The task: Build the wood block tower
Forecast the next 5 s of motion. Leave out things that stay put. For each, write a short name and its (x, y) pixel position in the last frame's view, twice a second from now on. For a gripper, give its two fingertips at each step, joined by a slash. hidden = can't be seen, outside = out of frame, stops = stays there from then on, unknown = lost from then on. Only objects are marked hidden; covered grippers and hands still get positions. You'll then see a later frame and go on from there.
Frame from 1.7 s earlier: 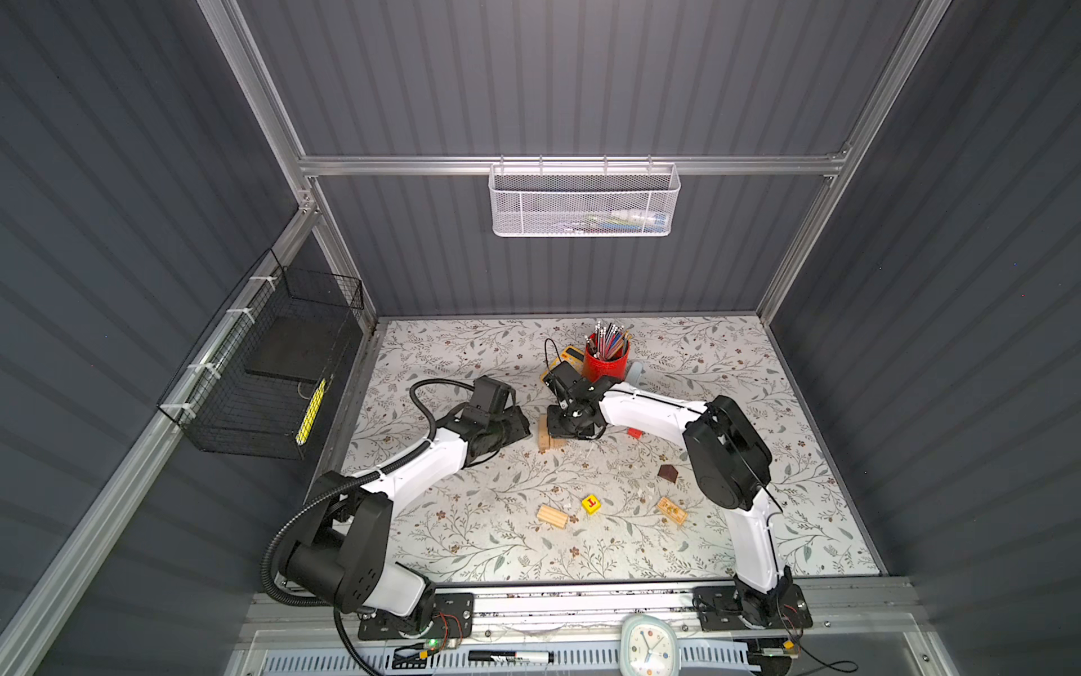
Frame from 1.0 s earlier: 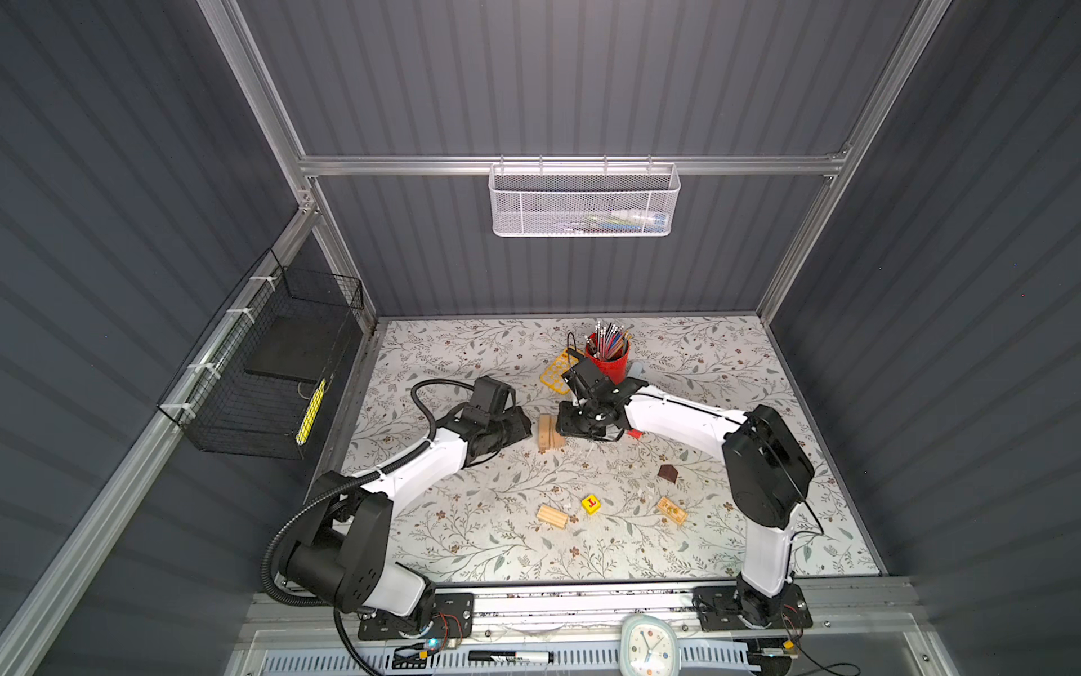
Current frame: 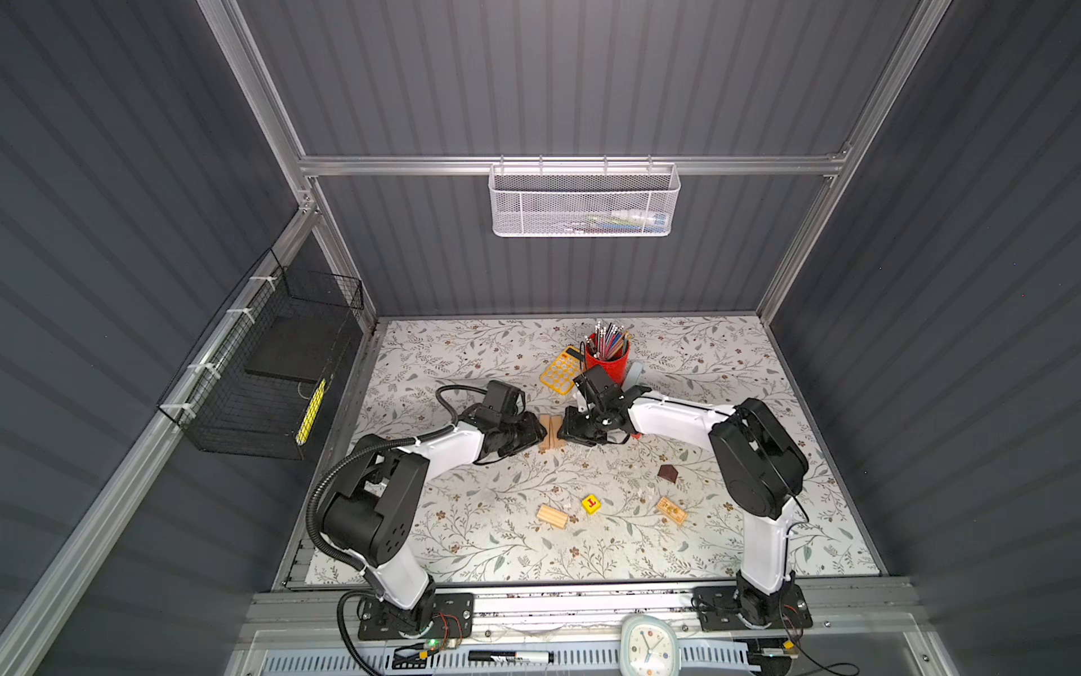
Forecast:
printed wooden block: (672, 510) (672, 510) (672, 510) (672, 510) (672, 510) (672, 510) (672, 510) (672, 510) (672, 510) hidden (647, 495)
robot's left gripper: (531, 440)/(546, 432) (535, 439)/(548, 432) (536, 438)/(549, 432) (537, 436)/(549, 430) (538, 434)/(550, 429) (537, 436)/(550, 430) (529, 429)/(546, 422) (533, 438)/(559, 433) (536, 451)/(570, 451) stops
robot's right gripper: (558, 434)/(567, 436) (556, 435)/(563, 437) (554, 432)/(561, 434) (554, 425)/(561, 426) (553, 424)/(561, 426) (553, 424)/(561, 427) (562, 415)/(575, 417) (616, 453)/(645, 455) (652, 499)/(692, 514) (651, 501)/(689, 524) (628, 481)/(660, 494)

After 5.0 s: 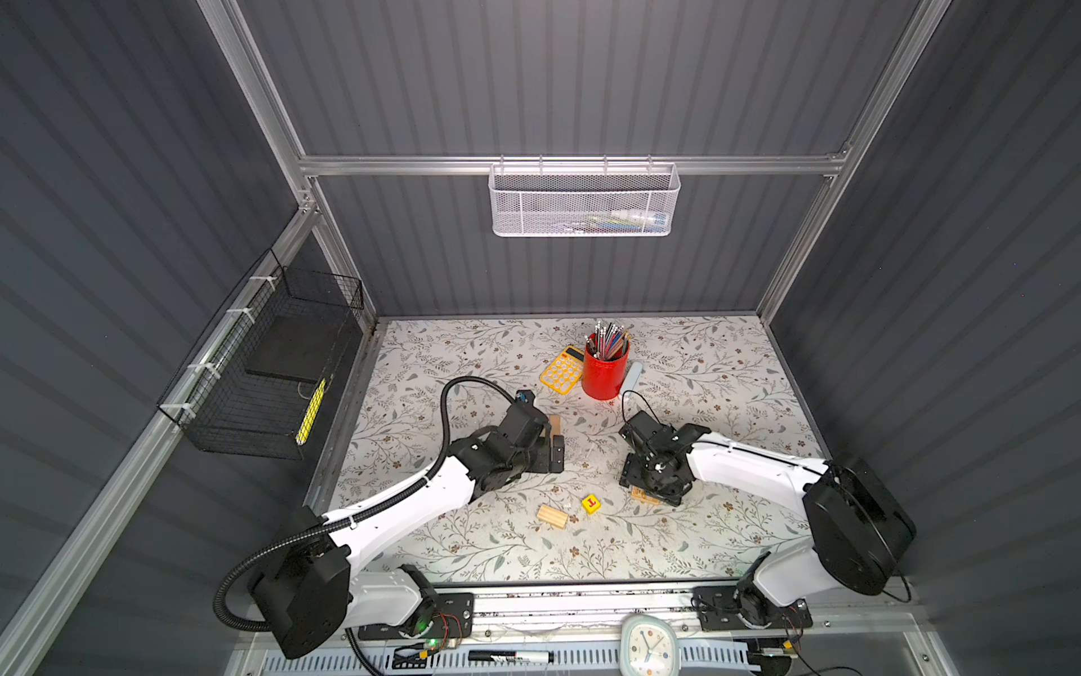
printed wooden block: (647, 495) (647, 495) (645, 493) (643, 493) hidden hidden hidden hidden hidden (551, 421) (549, 422)
robot's left gripper: (521, 446)/(563, 449) (516, 443)/(559, 443) (514, 442)/(557, 443) (513, 440)/(557, 440) (513, 440)/(557, 440) (513, 440)/(557, 439) (496, 436)/(539, 430) (473, 441)/(516, 430) (462, 443)/(504, 429) stops
robot's right gripper: (627, 480)/(659, 493) (630, 487)/(666, 496) (628, 486)/(660, 495) (628, 487)/(656, 495) (627, 490)/(656, 497) (628, 489)/(653, 495) (610, 463)/(636, 467) (568, 436)/(593, 437) (543, 421)/(566, 420) stops

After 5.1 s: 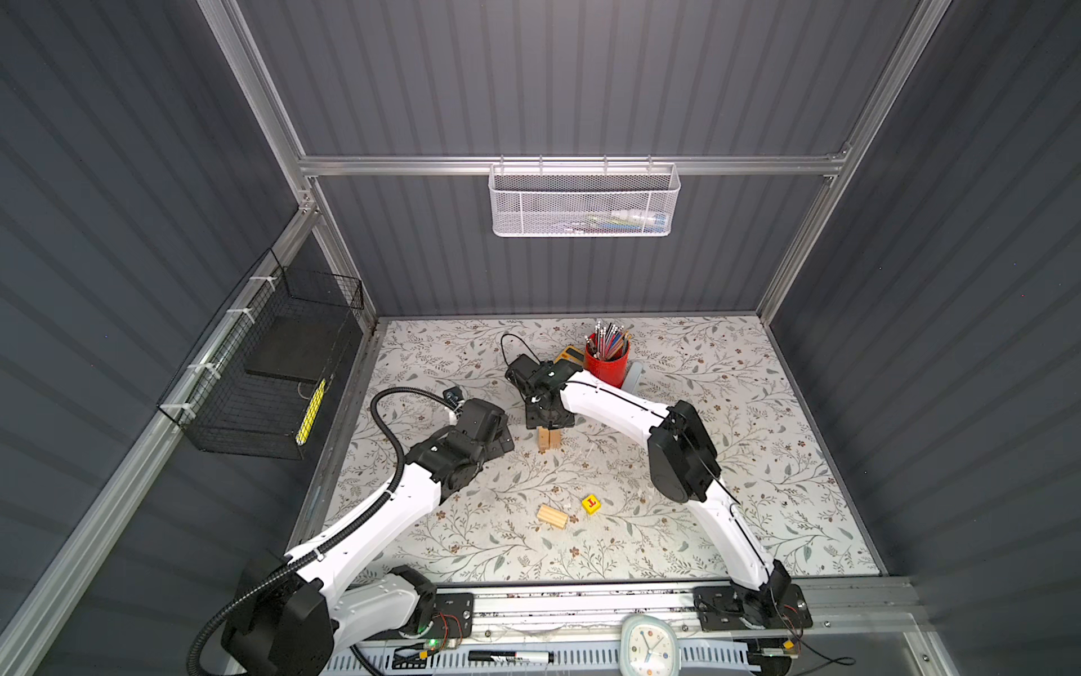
robot's left gripper: (459, 445)/(501, 429) (458, 446)/(501, 430) (458, 446)/(501, 430) (458, 446)/(501, 430) (458, 446)/(501, 431) (454, 451)/(498, 437) (485, 475)/(530, 468) (529, 506)/(576, 512) (538, 518)/(582, 527) (531, 510)/(571, 517) (537, 511)/(569, 519)
robot's right gripper: (537, 420)/(560, 419) (535, 420)/(561, 419) (534, 421)/(561, 421) (536, 420)/(560, 420) (535, 420)/(568, 419) (561, 433)/(602, 428) (597, 478)/(637, 468) (621, 492)/(656, 487) (621, 497)/(652, 493) stops

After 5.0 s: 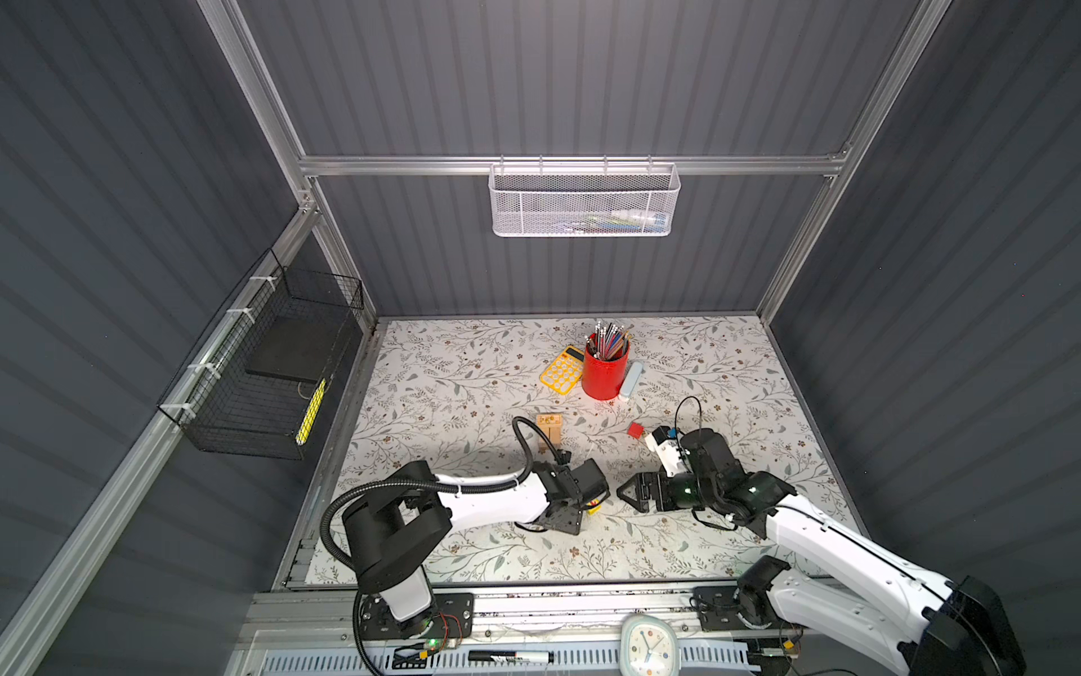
robot's left gripper: (537, 511)/(569, 519) (542, 515)/(572, 522) (540, 517)/(567, 522) (533, 469)/(560, 469) (536, 441)/(562, 441) (537, 433)/(563, 432) stops
robot's right gripper: (618, 492)/(647, 488) (619, 492)/(648, 489) (619, 491)/(649, 489) (620, 468)/(649, 468) (622, 458)/(650, 462) stops

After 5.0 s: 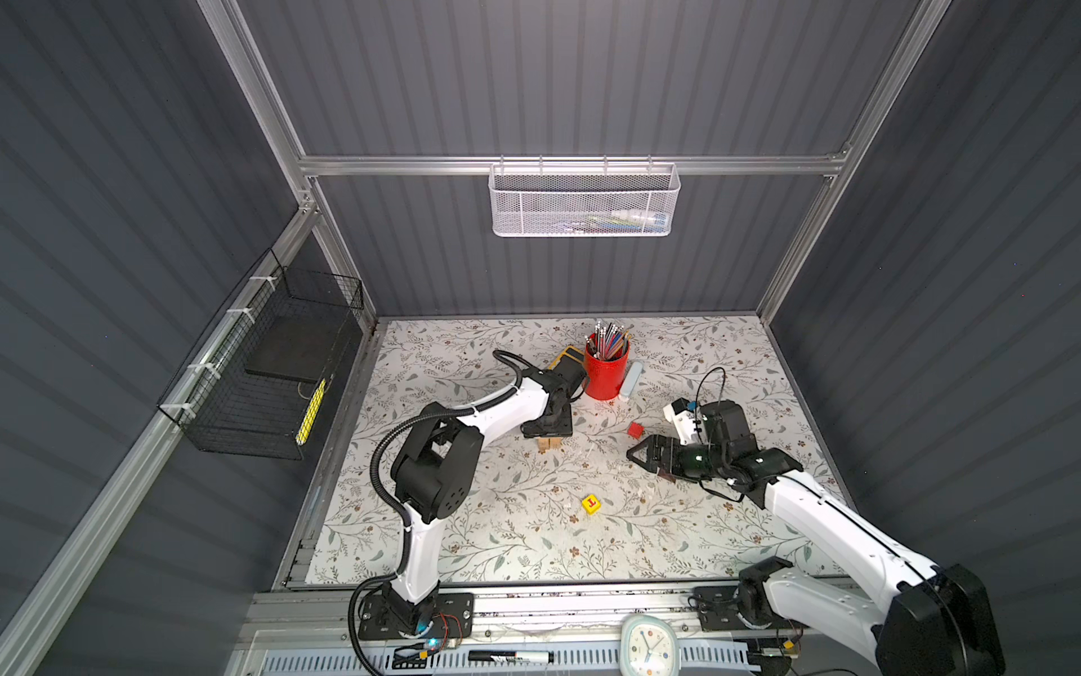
robot's left gripper: (535, 431)/(560, 430) (535, 430)/(563, 430) (531, 424)/(569, 423) (523, 428)/(565, 424) (527, 438)/(570, 433) (517, 436)/(560, 430) (513, 433)/(557, 426) (512, 434)/(556, 428) (511, 434)/(554, 427) (509, 436)/(553, 430) (496, 434)/(541, 427)
robot's right gripper: (628, 454)/(655, 460) (628, 454)/(656, 461) (630, 455)/(658, 461) (642, 443)/(677, 451) (635, 434)/(671, 441) (629, 430)/(654, 436) (627, 422)/(645, 427) (628, 420)/(641, 424) (629, 424)/(642, 426) (629, 428)/(640, 429) (620, 431)/(632, 430)

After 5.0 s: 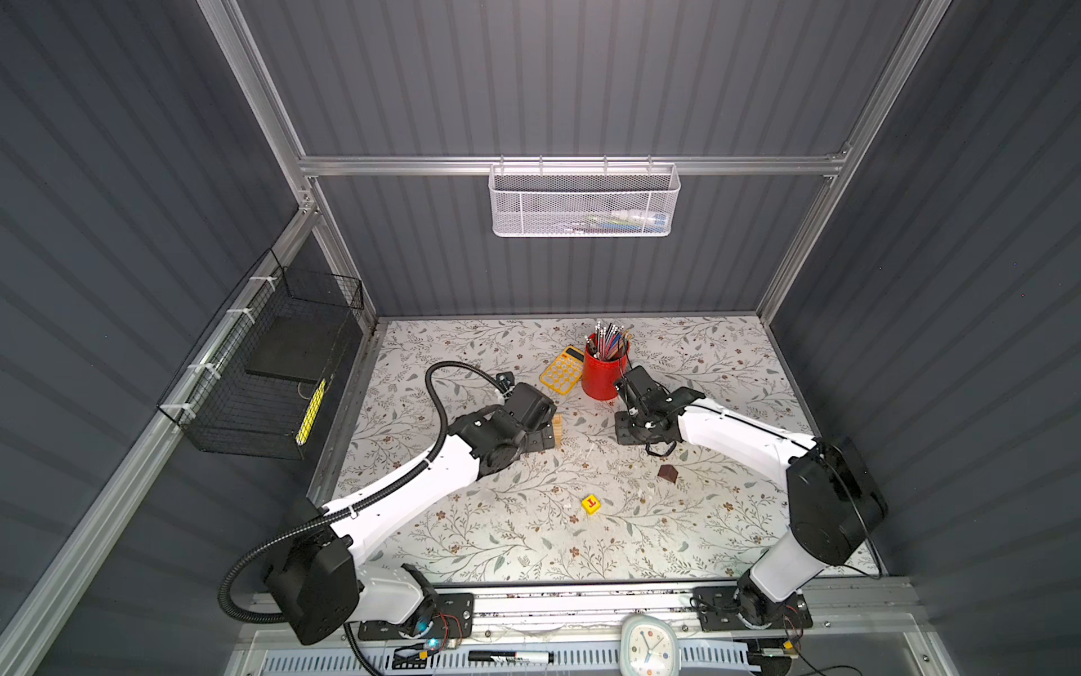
small red cube: hidden (588, 422) (567, 419) (555, 420) stops
robot's left gripper: (498, 433)/(543, 426) (477, 440)/(522, 432) (463, 448)/(509, 437) (456, 449)/(502, 437) (455, 451)/(502, 439) (454, 451)/(501, 439) (454, 451)/(501, 439) (454, 451)/(500, 439) (455, 447)/(502, 435) (488, 456)/(533, 442) (552, 499)/(597, 489)
robot's right gripper: (622, 430)/(634, 430) (582, 423)/(592, 417) (556, 421)/(559, 411) (549, 426)/(550, 416) (547, 428)/(548, 417) (544, 424)/(545, 413) (543, 430)/(544, 418) (543, 433)/(543, 416) (538, 408)/(544, 380) (566, 398)/(595, 375) (616, 443)/(650, 438)

